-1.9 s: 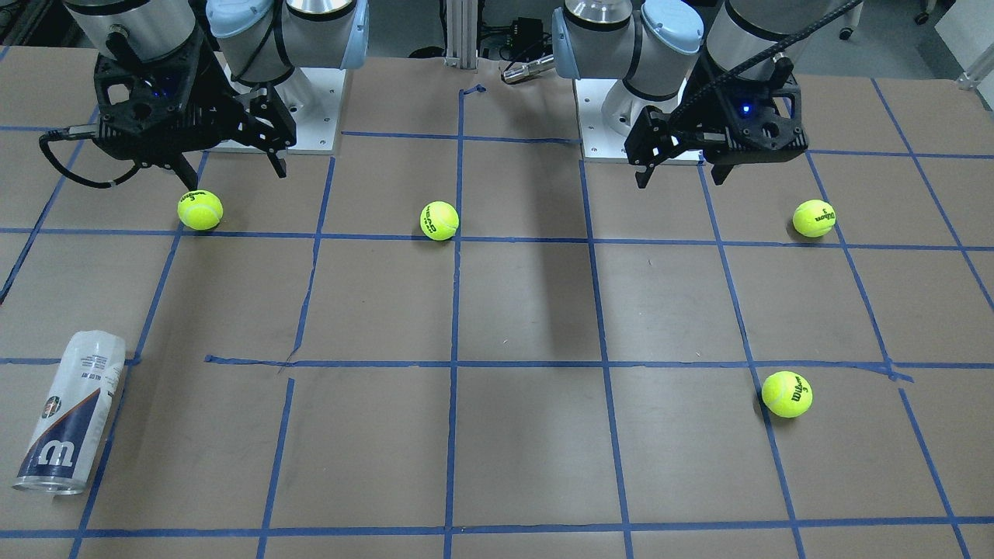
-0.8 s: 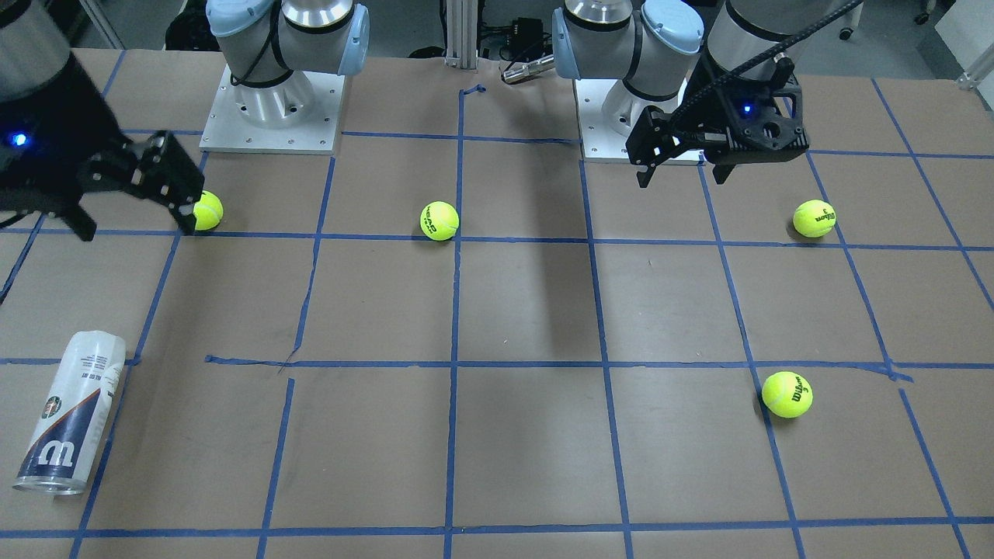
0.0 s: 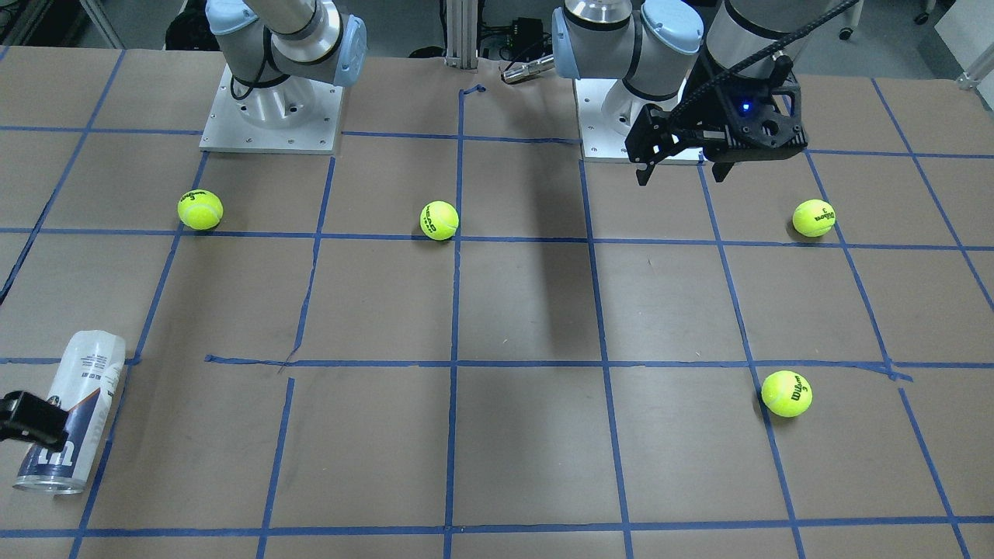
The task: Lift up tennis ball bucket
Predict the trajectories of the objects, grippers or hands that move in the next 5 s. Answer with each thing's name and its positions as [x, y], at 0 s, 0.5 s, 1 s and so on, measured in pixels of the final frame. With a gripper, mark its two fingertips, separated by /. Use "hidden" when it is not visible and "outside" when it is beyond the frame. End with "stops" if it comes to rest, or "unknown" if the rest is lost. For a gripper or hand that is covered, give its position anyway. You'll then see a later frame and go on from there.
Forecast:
clear tennis ball can with white label: [71, 411] [71, 411] [72, 412] [74, 414] [107, 403] [155, 387] [253, 385] [352, 383] [431, 383] [463, 388] [476, 389]
robot's left gripper: [713, 178]/[644, 182] [715, 178]/[645, 182] [716, 177]/[647, 182] [717, 175]/[649, 181] [718, 175]/[649, 181] [718, 174]/[649, 179] [743, 179]/[674, 185] [808, 191]/[738, 191] [840, 193]/[771, 191] stops
robot's right gripper: [46, 487]/outside [68, 497]/outside [94, 479]/[30, 480] [89, 481]/[34, 483] [77, 478]/[22, 480] [188, 446]/[126, 461] [339, 398]/[284, 425] [449, 373]/[420, 416] [531, 362]/[530, 405] [538, 355]/[544, 397] [531, 346]/[538, 397]

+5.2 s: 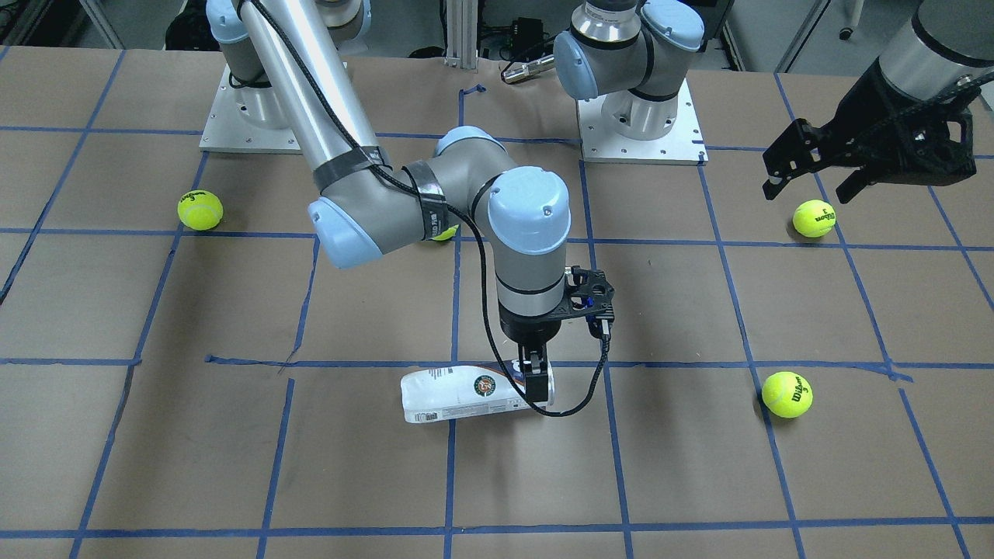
clear tennis ball can with white label: [477, 388] [477, 388] [477, 388] [477, 388] [477, 388] [477, 388] [477, 388] [476, 389] [476, 390] [494, 404] [529, 403]
robot's left gripper: [837, 197]/[769, 195] [801, 213]/[739, 211] [739, 270]/[682, 266] [663, 328]/[614, 321] [616, 359]/[569, 351] [582, 366]/[538, 359] [559, 371]/[517, 364] [536, 371]/[496, 367] [515, 372]/[501, 371] [525, 388]/[519, 389] [567, 396]/[566, 397]
robot's right gripper: [527, 340]/[532, 393] [438, 292]/[419, 352] [343, 207]/[298, 265] [332, 188]/[273, 239] [292, 193]/[209, 221] [283, 180]/[198, 181] [271, 177]/[190, 166] [255, 201]/[173, 191] stops

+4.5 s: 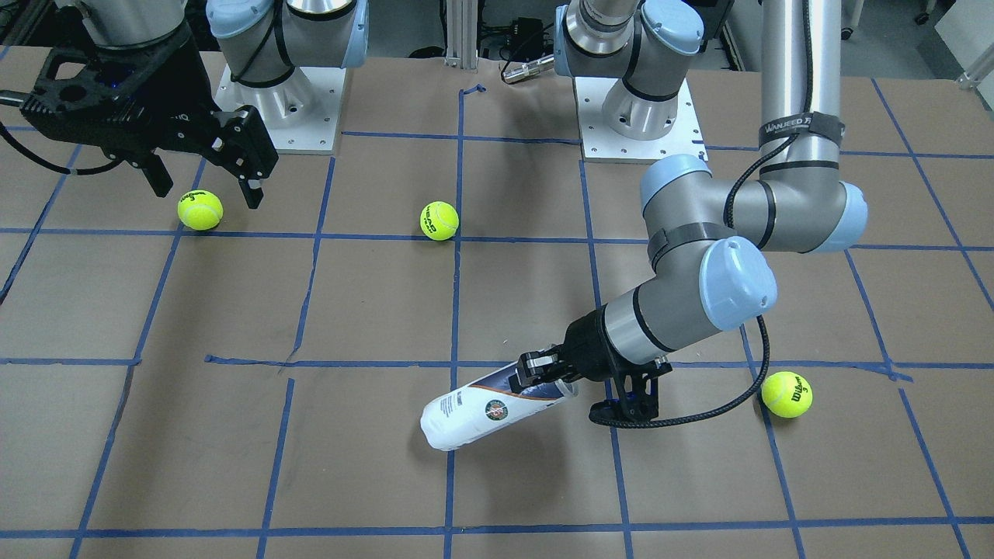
clear tennis ball can with white label: [495, 405] [532, 403] [569, 400] stops
robot's left gripper: [528, 389]/[522, 390] [571, 396]/[569, 397] [583, 383]/[580, 383] [563, 373]/[561, 372] [555, 374]/[553, 373] [554, 376]/[551, 375] [567, 379]/[532, 369] [585, 360]/[514, 339] [633, 309]/[554, 290] [730, 267]/[650, 257] [755, 226]/[680, 221]

